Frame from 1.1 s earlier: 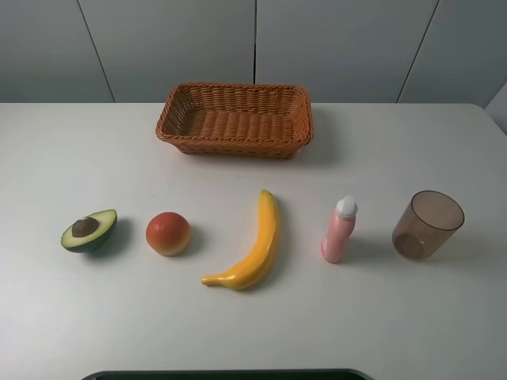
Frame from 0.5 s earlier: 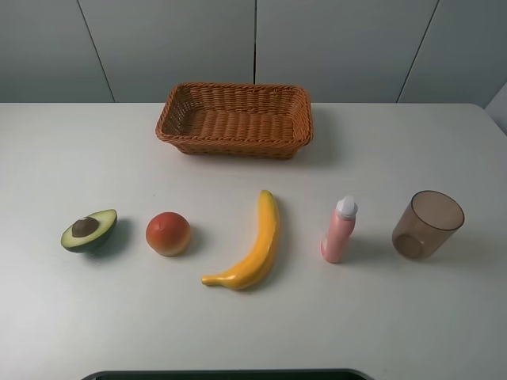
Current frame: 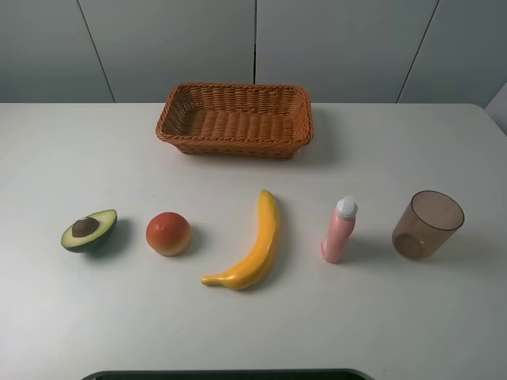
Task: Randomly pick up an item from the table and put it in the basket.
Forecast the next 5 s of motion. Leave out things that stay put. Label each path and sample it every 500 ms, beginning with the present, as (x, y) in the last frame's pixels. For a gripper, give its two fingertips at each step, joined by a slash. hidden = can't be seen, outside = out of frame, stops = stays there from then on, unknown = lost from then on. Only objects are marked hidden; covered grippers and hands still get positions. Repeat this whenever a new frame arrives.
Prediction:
yellow banana: (258, 250) (258, 250) (258, 250) (258, 250) (258, 250) (258, 250) (258, 250) (258, 250) (252, 240) (245, 230) (239, 220)
black robot gripper: outside outside (332, 19)/(417, 20) (298, 91)/(378, 92) (263, 162)/(339, 164) (236, 221)/(307, 223) (235, 232)/(302, 231) (235, 243)/(297, 239) (235, 231)/(286, 227) (235, 218)/(274, 215) (235, 205)/(262, 203)

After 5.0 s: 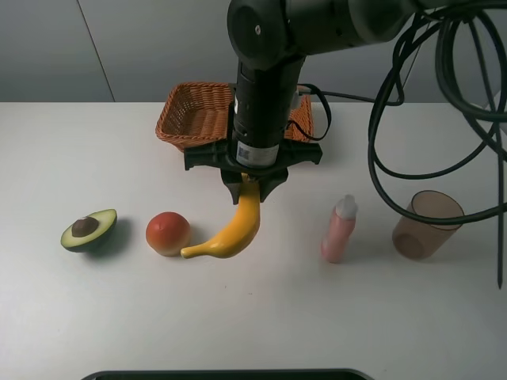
yellow banana: (238, 219) (236, 129) (234, 40) (236, 87) (227, 116) stops
black robot gripper: (235, 204)/(261, 202) (226, 136)/(243, 129) (217, 68)/(224, 55) (227, 106)/(233, 95) (222, 111)/(234, 106) (238, 89)/(256, 89) (367, 108)/(399, 98) outside outside outside outside

